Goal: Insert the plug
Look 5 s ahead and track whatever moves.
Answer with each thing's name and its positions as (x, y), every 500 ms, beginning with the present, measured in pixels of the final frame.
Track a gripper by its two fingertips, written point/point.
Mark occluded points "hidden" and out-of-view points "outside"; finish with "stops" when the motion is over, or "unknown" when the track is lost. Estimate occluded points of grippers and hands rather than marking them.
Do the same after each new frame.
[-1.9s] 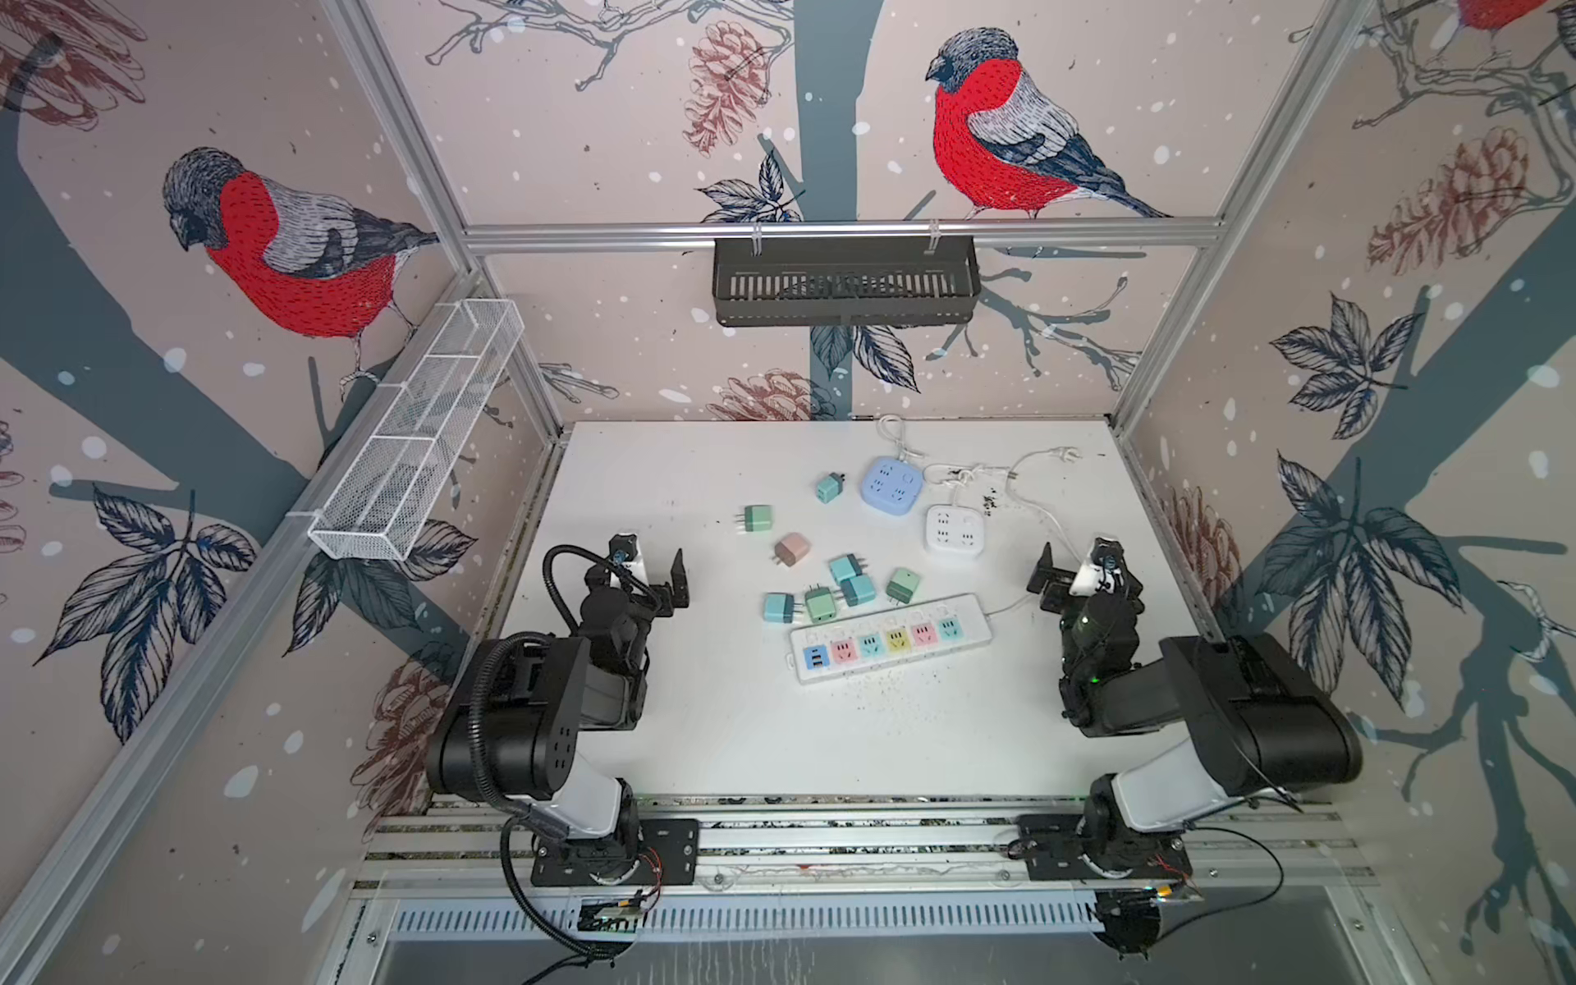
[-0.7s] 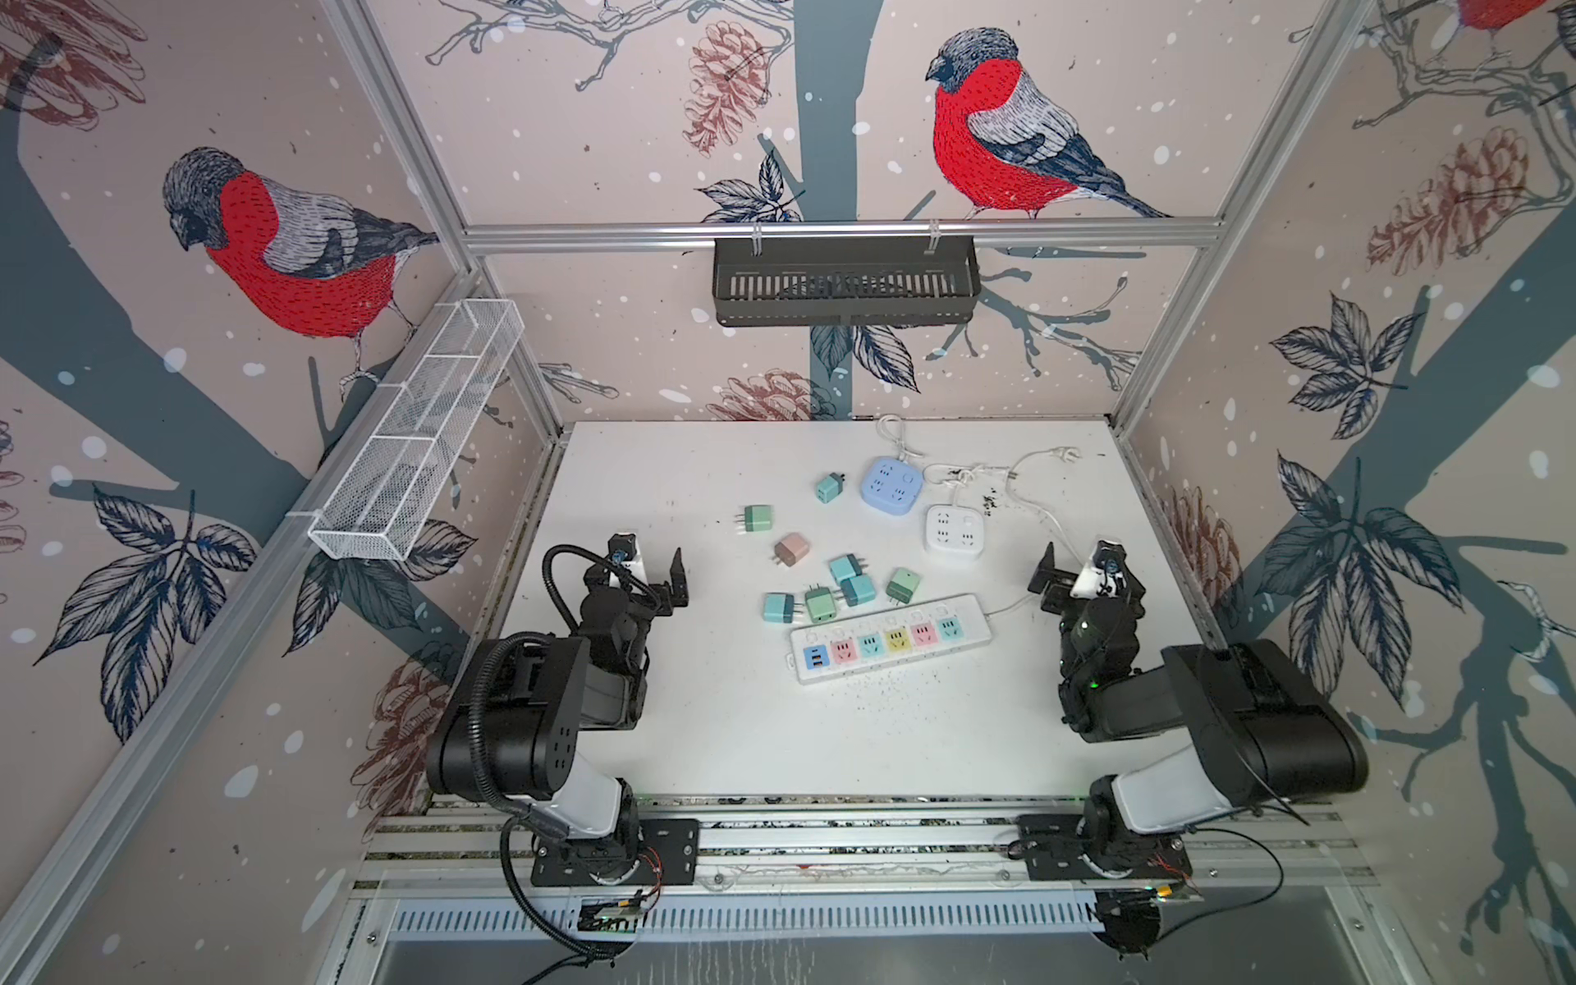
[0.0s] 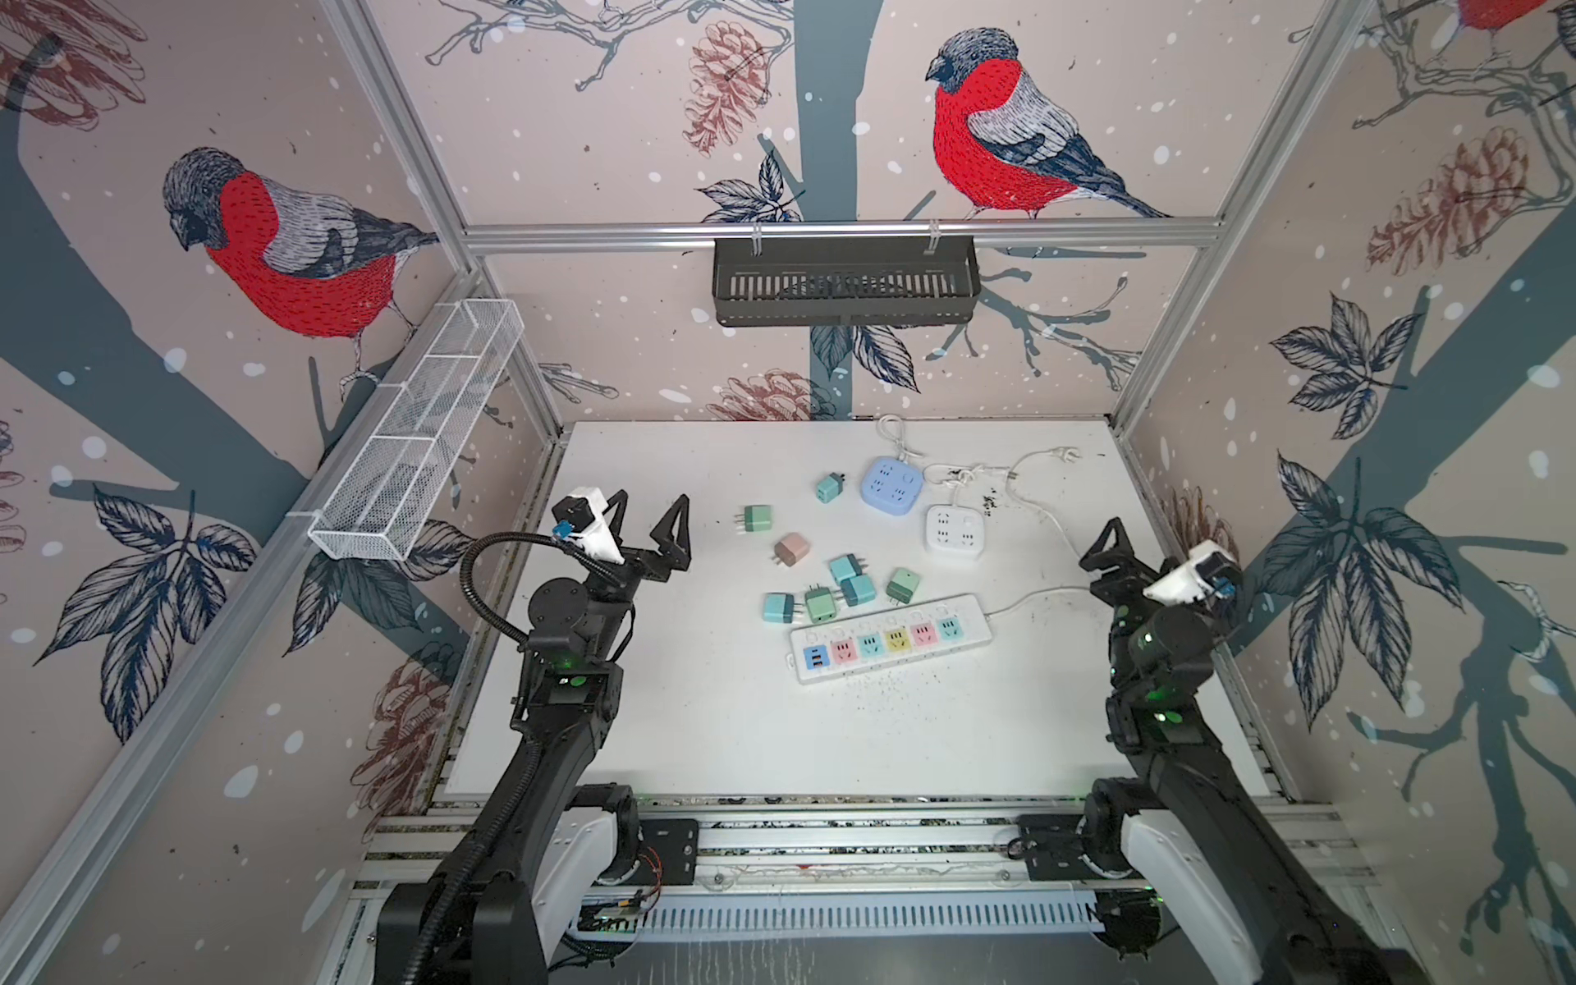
green plug: (904, 584) (904, 584) (904, 584) hidden hidden hidden hidden hidden hidden hidden (964, 541)
left gripper: (685, 495)/(623, 490) (670, 517)/(620, 525) (665, 566)/(618, 589) (660, 573)/(613, 596) (655, 572)/(606, 594) (652, 569)/(603, 591) (650, 569)/(603, 591) (652, 569)/(603, 591) (674, 552)/(625, 562) (706, 526)/(657, 518) (750, 506)/(703, 479)
right gripper: (1115, 517)/(1172, 557) (1076, 485)/(1120, 522) (916, 554)/(948, 564) (895, 579)/(929, 585) (879, 584)/(918, 595) (871, 581)/(916, 593) (880, 589)/(916, 594) (887, 589)/(914, 595) (906, 577)/(934, 579) (932, 559)/(965, 554) (948, 549)/(984, 536)

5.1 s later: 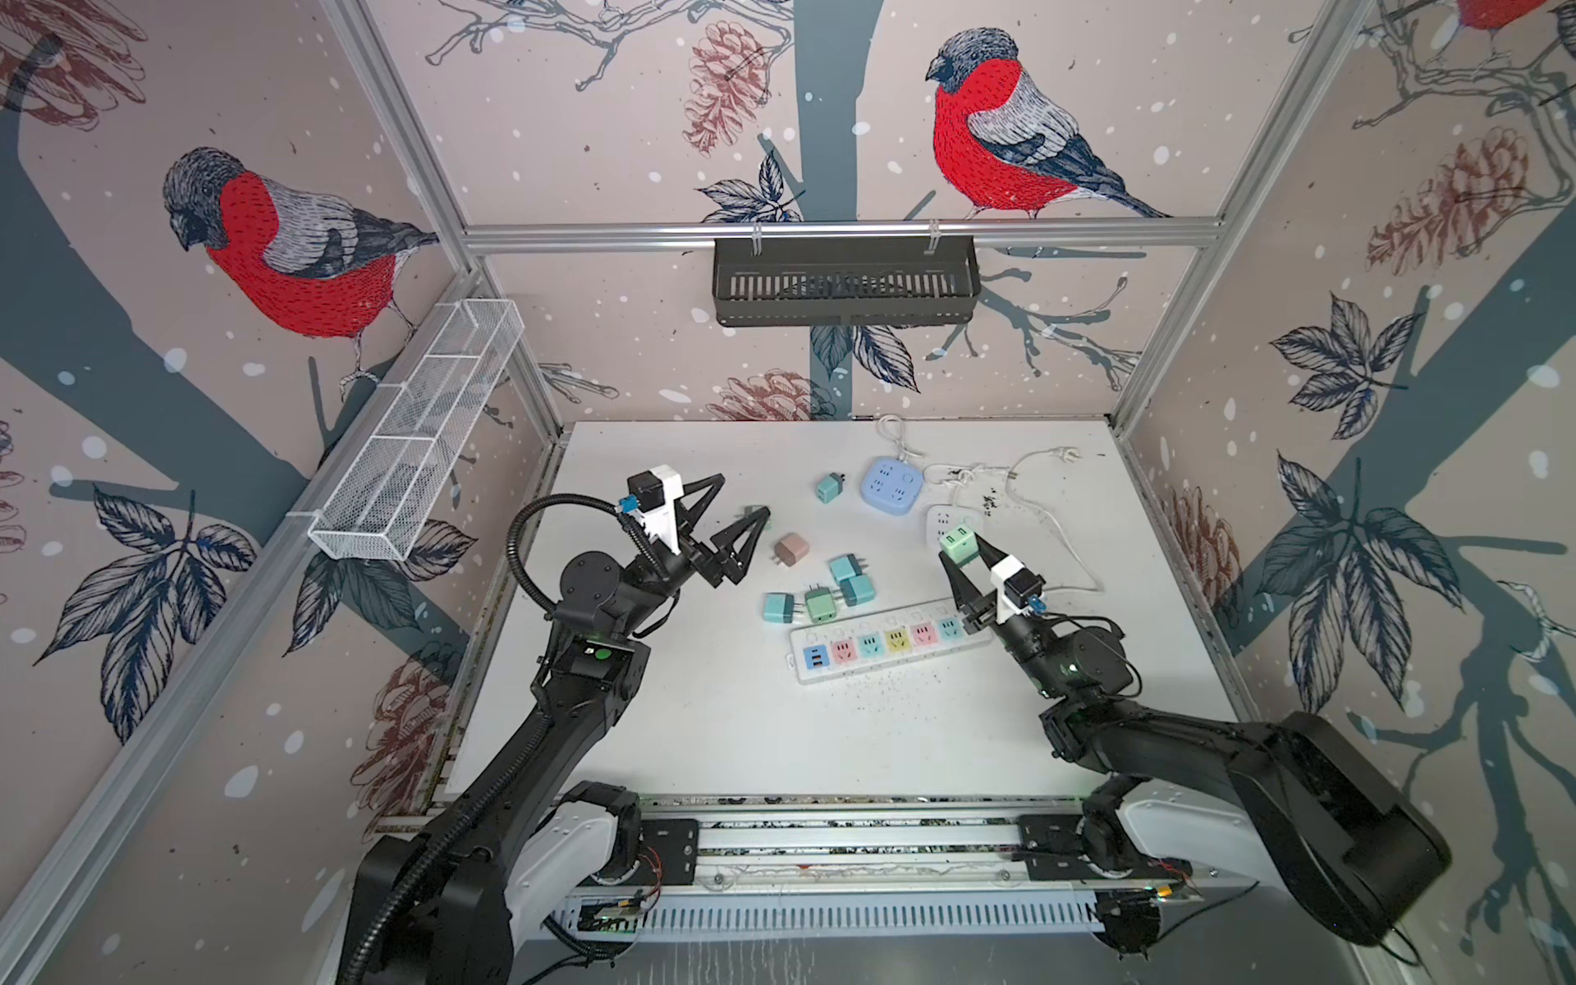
green plug: (958, 544) (926, 589) (921, 593) (916, 591) (911, 589) (909, 591) (909, 589) (914, 581) (893, 559) (882, 552) hidden
left gripper: (768, 507)/(724, 475) (862, 557)/(827, 502) (899, 586)/(877, 539) (907, 592)/(887, 551) (915, 598)/(897, 562) (921, 601)/(901, 571) (921, 601)/(904, 576) (926, 591)/(906, 569) (904, 568)/(887, 548) (896, 562)/(882, 543) (919, 566)/(907, 549)
right gripper: (943, 554)/(978, 537) (914, 603)/(938, 574) (909, 608)/(933, 579) (905, 607)/(927, 578) (900, 606)/(921, 577) (899, 606)/(918, 579) (899, 606)/(921, 576) (886, 613)/(943, 564) (987, 573)/(1049, 561) (1083, 536)/(1139, 563) (1065, 541)/(1098, 559)

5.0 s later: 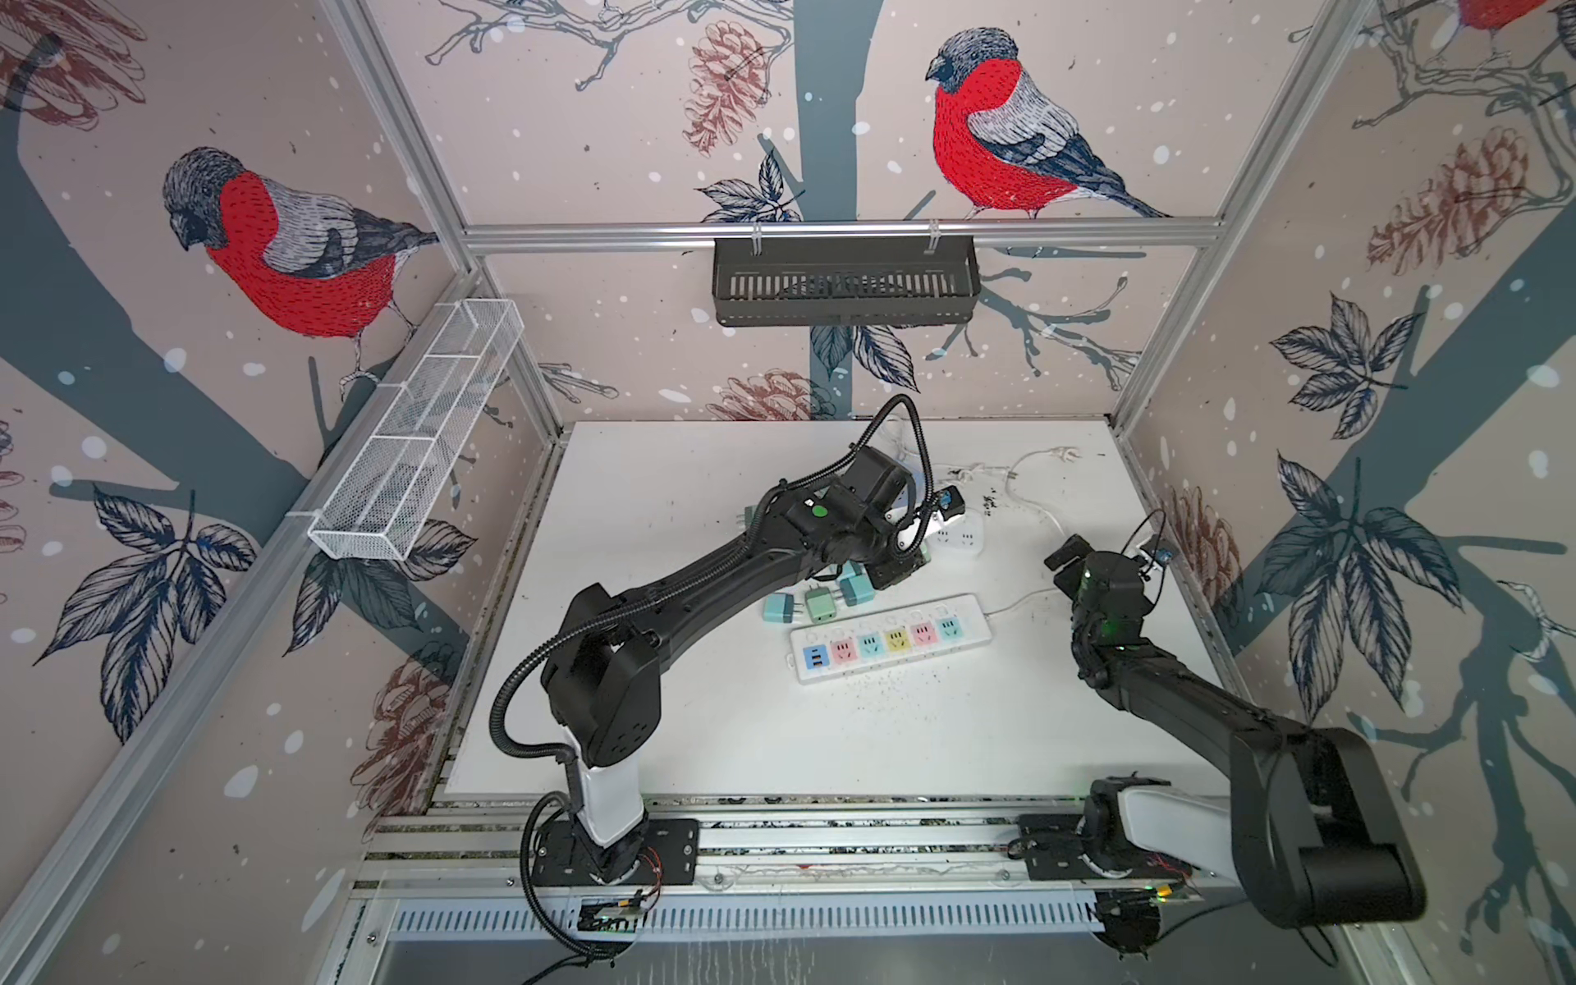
left gripper: (921, 566)/(909, 549) (950, 596)/(940, 579) (958, 616)/(948, 599) stops

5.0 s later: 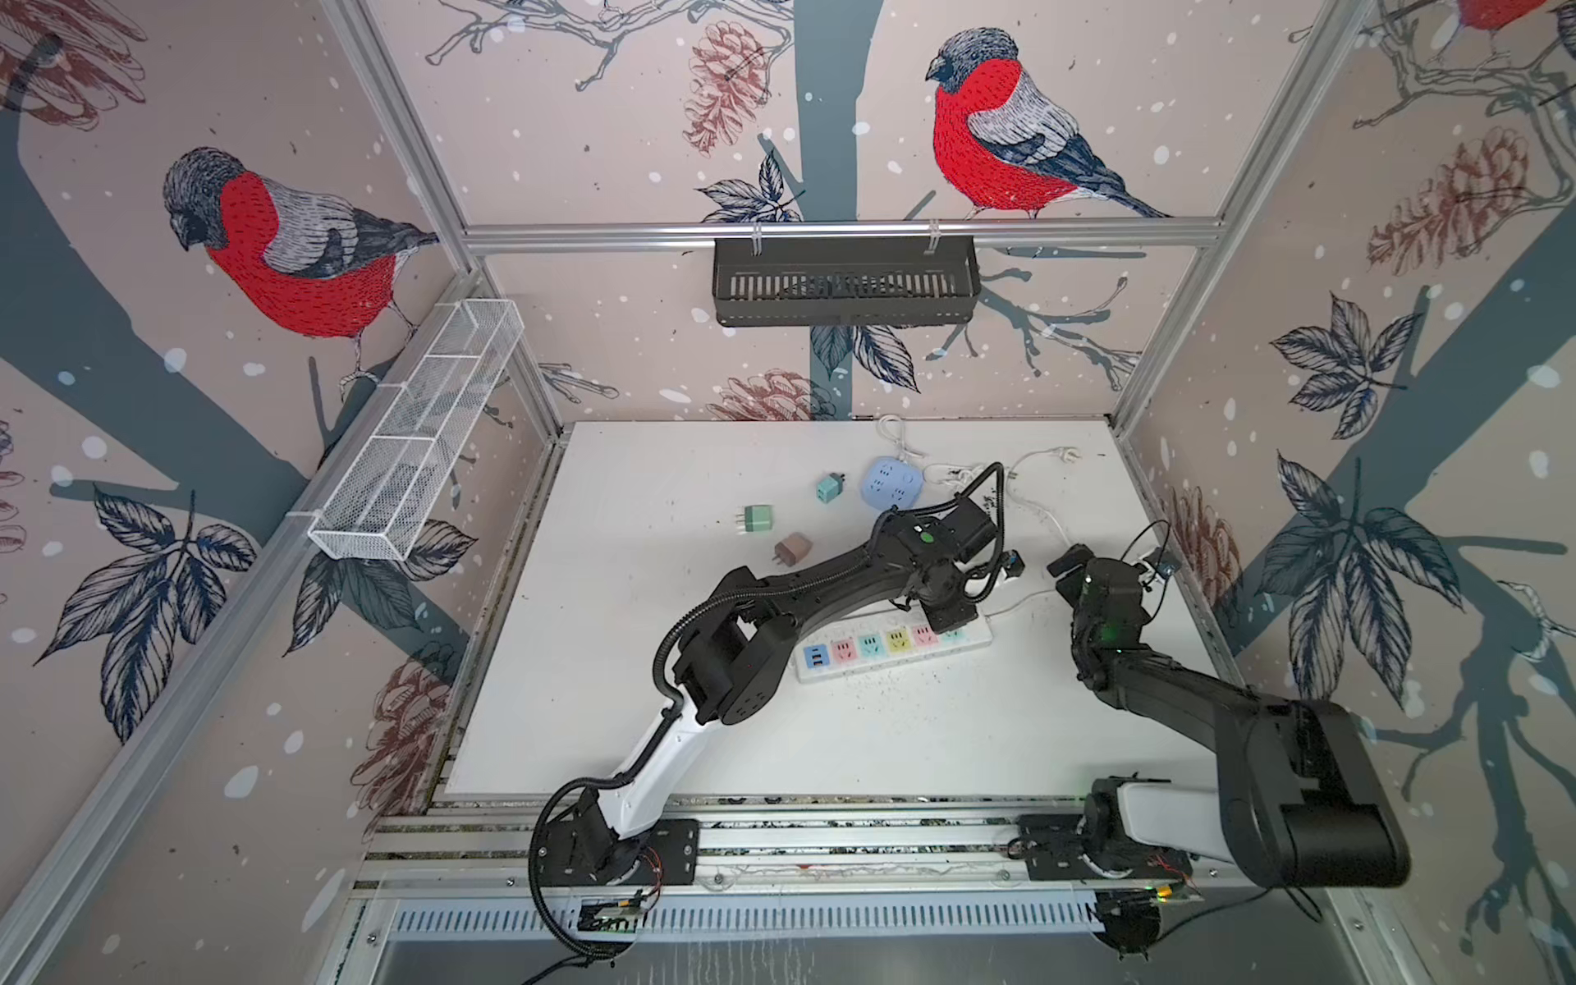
left gripper: (960, 625)/(950, 606) (958, 625)/(948, 606) (960, 625)/(950, 606) (960, 627)/(950, 607) (960, 628)/(950, 608) (976, 618)/(954, 583) (902, 561)/(856, 528) (808, 494)/(752, 485) (812, 481)/(769, 467) (840, 485)/(808, 468) (844, 495)/(815, 478)
right gripper: (1071, 549)/(1103, 566) (1071, 549)/(1103, 566) (1071, 549)/(1103, 566) (1071, 549)/(1103, 566) (1071, 549)/(1103, 566) (1071, 549)/(1103, 566) (1067, 545)/(1103, 566) (1038, 504)/(1082, 530) (1017, 508)/(1066, 531) (1010, 507)/(1059, 532) (1005, 502)/(1054, 527)

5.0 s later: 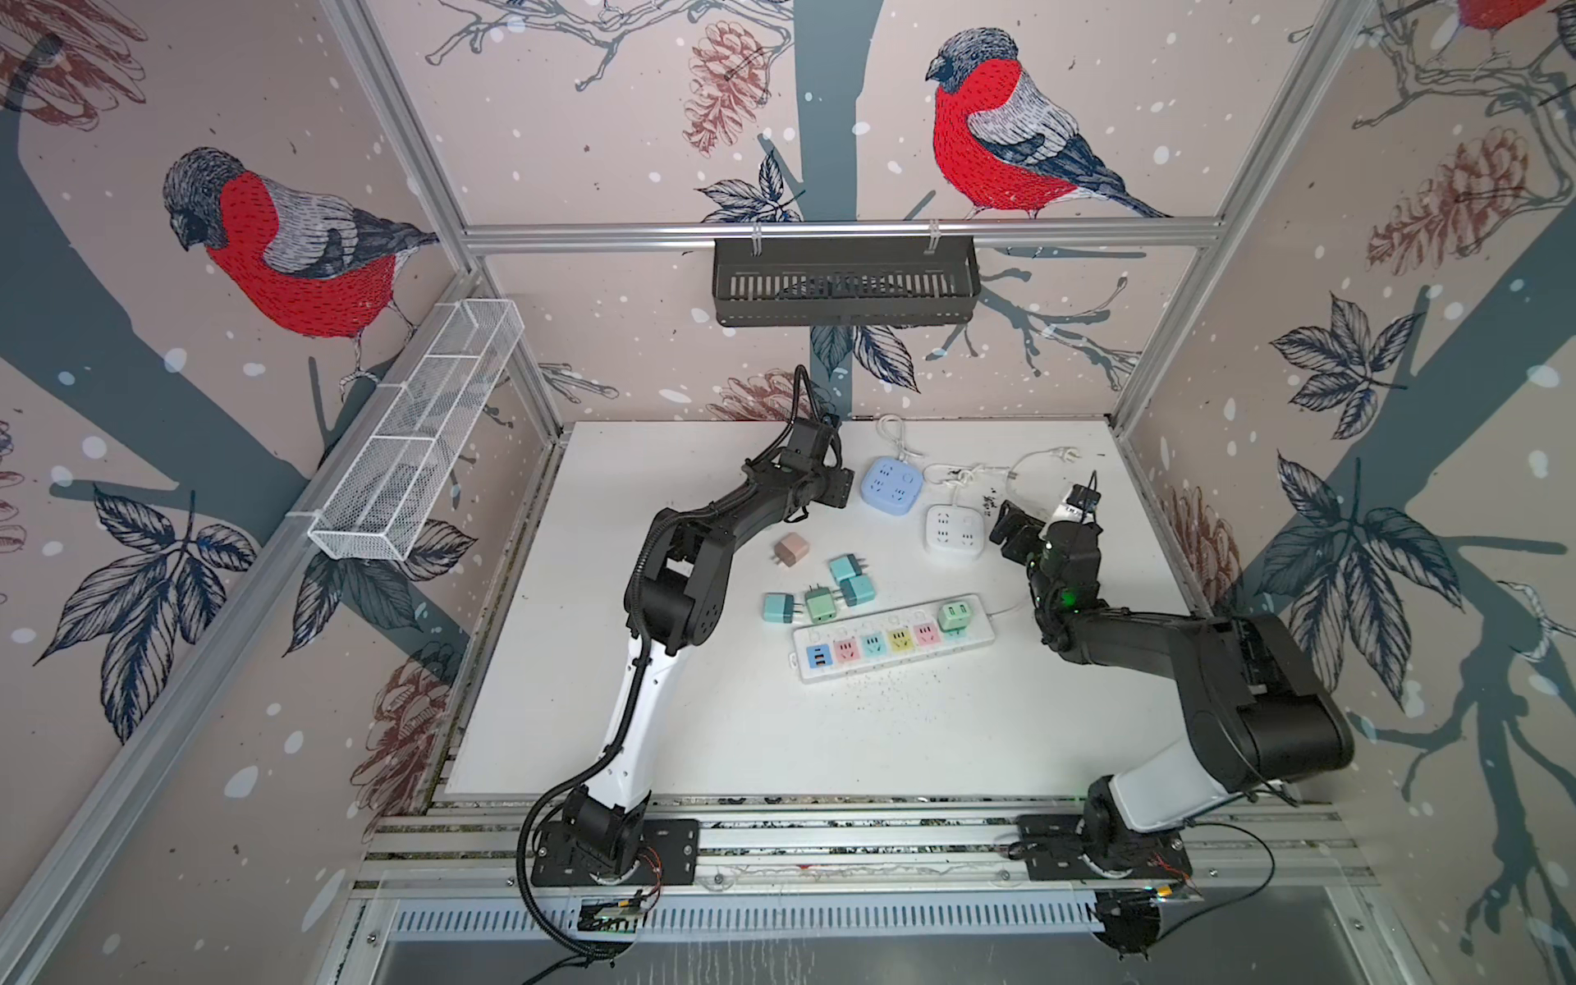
left gripper: (845, 495)/(815, 478) (841, 501)/(819, 486) (868, 532)/(852, 516) (896, 559)/(881, 542) (897, 557)/(882, 539) (885, 539)/(870, 520) (879, 539)/(864, 519) (891, 560)/(877, 538) (897, 560)/(883, 540) (901, 569)/(888, 550) (904, 575)/(890, 553)
right gripper: (1005, 502)/(1054, 527) (1003, 504)/(1052, 527) (1002, 505)/(1052, 527) (1002, 505)/(1052, 527) (979, 523)/(1029, 529) (937, 556)/(986, 532) (907, 580)/(951, 537) (910, 568)/(941, 530) (902, 580)/(916, 543) (897, 575)/(908, 546) (897, 576)/(904, 551)

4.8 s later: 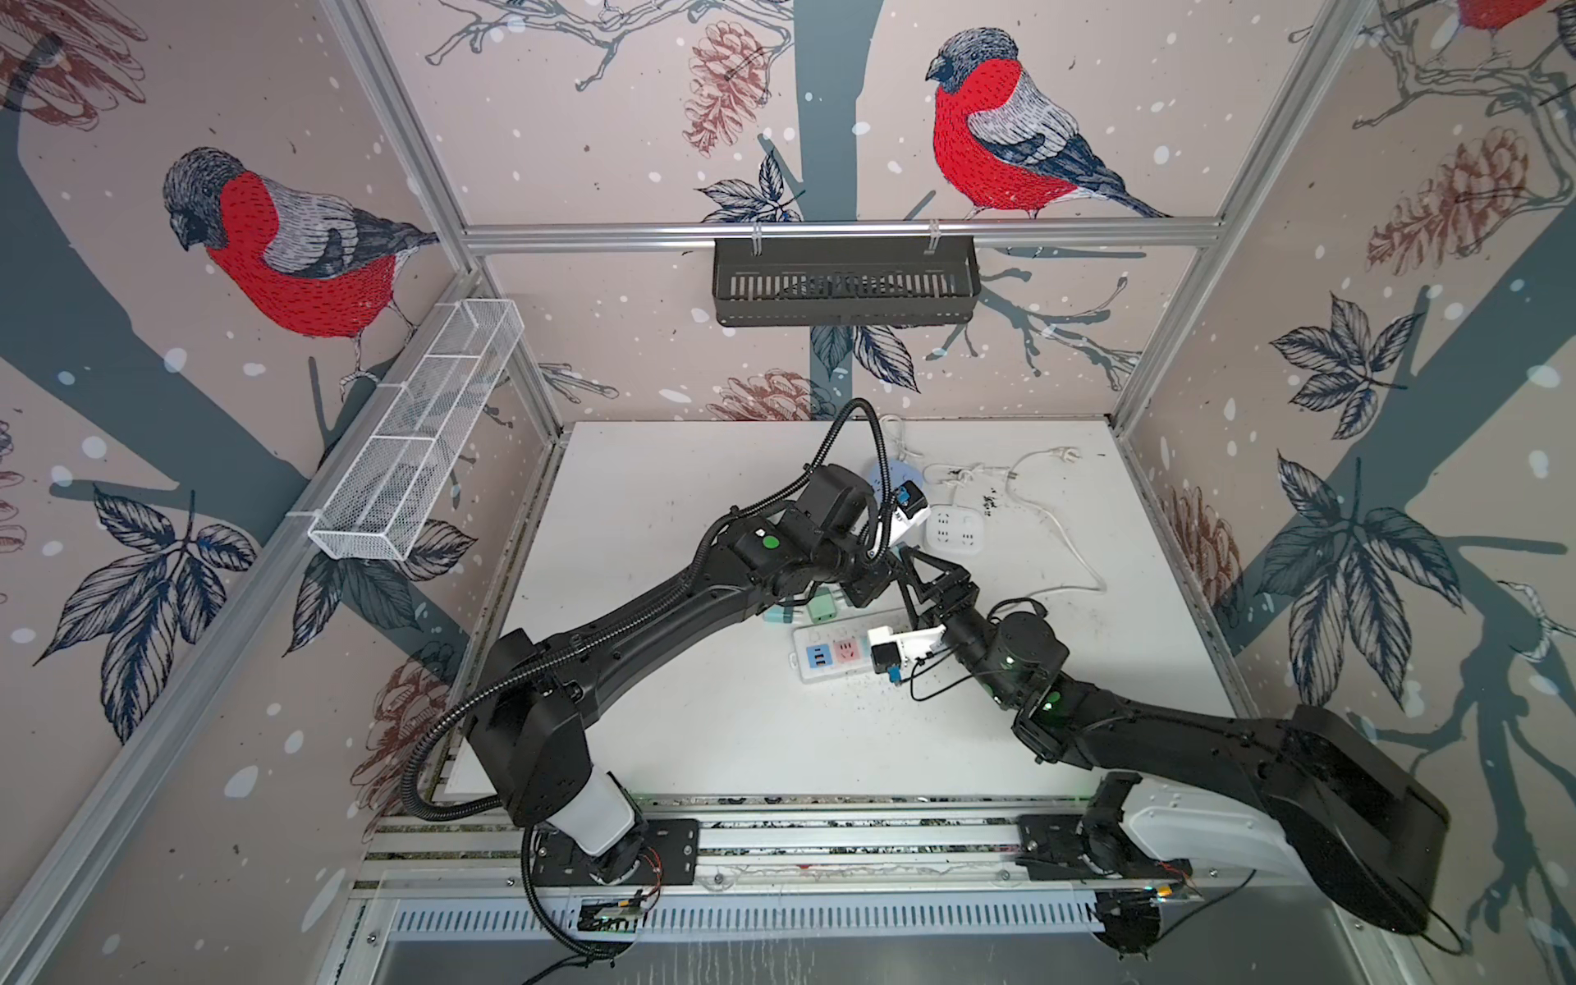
teal plug: hidden hidden (906, 586) (910, 576) (918, 574) (921, 574) (921, 566) (917, 555) (906, 539) hidden hidden
left gripper: (904, 571)/(889, 552) (906, 584)/(893, 556) (899, 583)/(882, 546) (896, 580)/(863, 531) (908, 577)/(871, 530) (922, 576)/(893, 540) (927, 576)/(904, 544) (927, 569)/(908, 542) (918, 552)/(899, 529) (920, 562)/(903, 541) (921, 572)/(907, 552)
right gripper: (896, 574)/(904, 549) (898, 580)/(906, 553) (902, 595)/(908, 558) (908, 593)/(920, 549) (914, 590)/(928, 547) (917, 589)/(930, 548) (920, 583)/(932, 543) (916, 575)/(943, 535) (904, 566)/(968, 525) (956, 544)/(1015, 530) (1008, 521)/(1062, 535)

